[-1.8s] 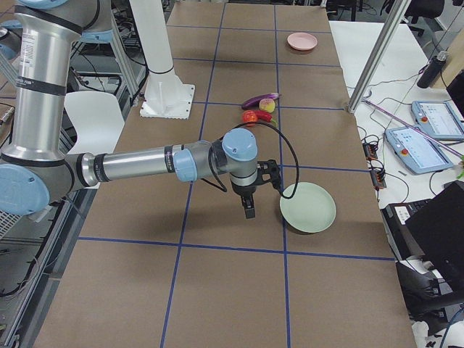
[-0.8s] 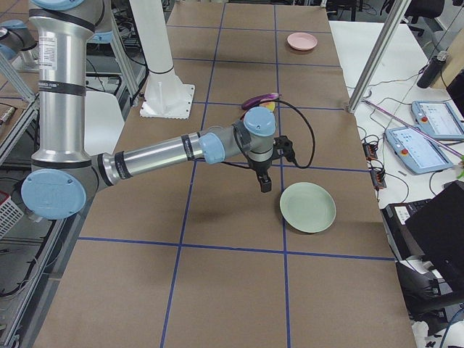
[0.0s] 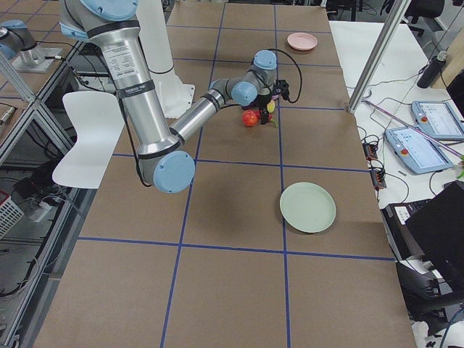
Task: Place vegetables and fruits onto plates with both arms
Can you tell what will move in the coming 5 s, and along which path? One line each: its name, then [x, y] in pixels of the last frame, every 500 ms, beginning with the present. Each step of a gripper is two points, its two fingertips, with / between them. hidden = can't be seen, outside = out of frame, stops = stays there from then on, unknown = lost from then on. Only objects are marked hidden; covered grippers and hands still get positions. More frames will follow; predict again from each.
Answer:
red pomegranate: [249, 119] [249, 119] [249, 119] [249, 119] [254, 122] [270, 131] [286, 141] [298, 164] [296, 181] [293, 197] [293, 204]
robot's right gripper: [259, 109]/[263, 124] [256, 104]/[259, 116] [252, 107]/[255, 119] [250, 111]/[253, 122] [247, 114]/[251, 123] [259, 113]/[263, 122] [282, 126]/[290, 136] [299, 170]/[311, 183] [299, 185]/[312, 202] [301, 137]/[305, 155] [285, 101]/[286, 115]

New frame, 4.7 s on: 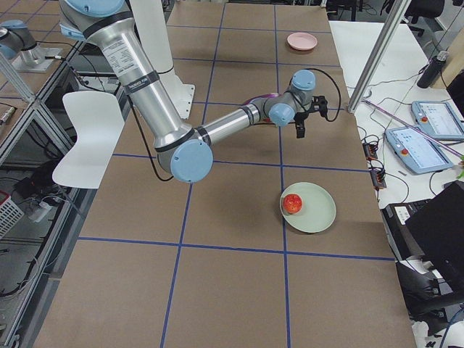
yellow-pink peach: hidden hidden hidden [267, 106] [267, 106] [276, 108] [291, 112] [308, 144] [310, 165] [308, 177] [306, 189]
robot's right gripper: [296, 120]/[298, 137] [280, 94]/[281, 107] [272, 93]/[273, 103] [268, 97]/[270, 107] [265, 100]/[267, 108] [268, 99]/[270, 107] [286, 107]/[292, 114] [301, 139]/[312, 147] [308, 169]/[320, 181] [306, 175]/[320, 190] [308, 174]/[321, 191]

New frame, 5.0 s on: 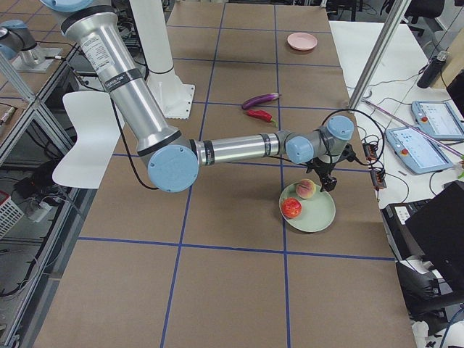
purple eggplant: [260, 100] [260, 100] [260, 100] [260, 100] [260, 100] [260, 100] [260, 100] [260, 100] [270, 87] [286, 67] [298, 51]
robot's left gripper: outside outside outside/[261, 1] [269, 16]/[266, 20] [268, 49]/[269, 55] [265, 77]/[269, 85] [261, 93]/[265, 102] [259, 96]/[263, 105] [262, 97]/[264, 102] [281, 76]/[281, 80] [302, 47]/[301, 50]
robot's right gripper: [308, 174]/[321, 191] [305, 181]/[315, 201] [285, 194]/[291, 216] [272, 197]/[276, 221] stops

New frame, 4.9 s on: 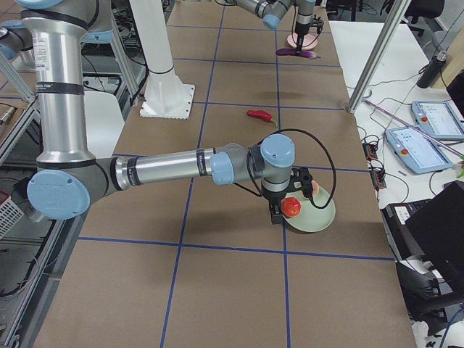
purple eggplant: [297, 53] [300, 46] [302, 39] stops
red chili pepper: [261, 116] [261, 116] [261, 116] [261, 116] [261, 116] [261, 116] [261, 116] [261, 116] [265, 113] [270, 107] [276, 102]
robot's left gripper: [297, 54]/[296, 58] [308, 35]/[306, 38] [305, 32]/[304, 36] [307, 30]/[304, 39] [302, 41]/[301, 49] [278, 75]/[277, 83] [266, 98]/[262, 107] [266, 107]/[263, 117] [265, 109]/[261, 118] [263, 110]/[260, 118] [270, 106]/[269, 109]

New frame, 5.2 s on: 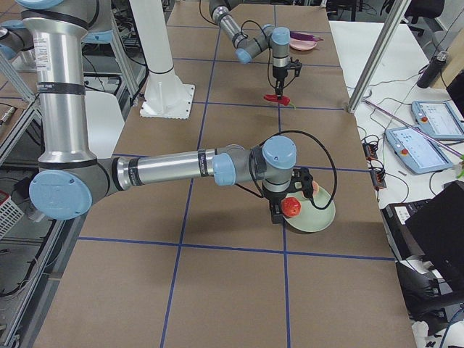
red chili pepper: [278, 100] [290, 74] [302, 49] [303, 40] [298, 41] stops
robot's left gripper: [280, 97]/[279, 100] [301, 67]/[300, 70] [309, 43]/[308, 46] [305, 35]/[304, 38] [302, 32]/[300, 37] [307, 24]/[303, 33] [300, 11]/[298, 18] [279, 3]/[274, 9] outside/[262, 2] outside outside

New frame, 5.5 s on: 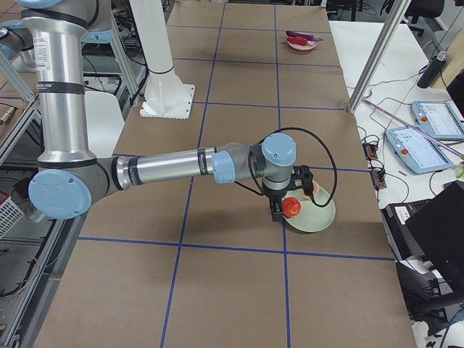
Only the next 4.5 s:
robot's right gripper: [271, 193]/[275, 217] [270, 197]/[274, 221] [267, 203]/[270, 227] stops

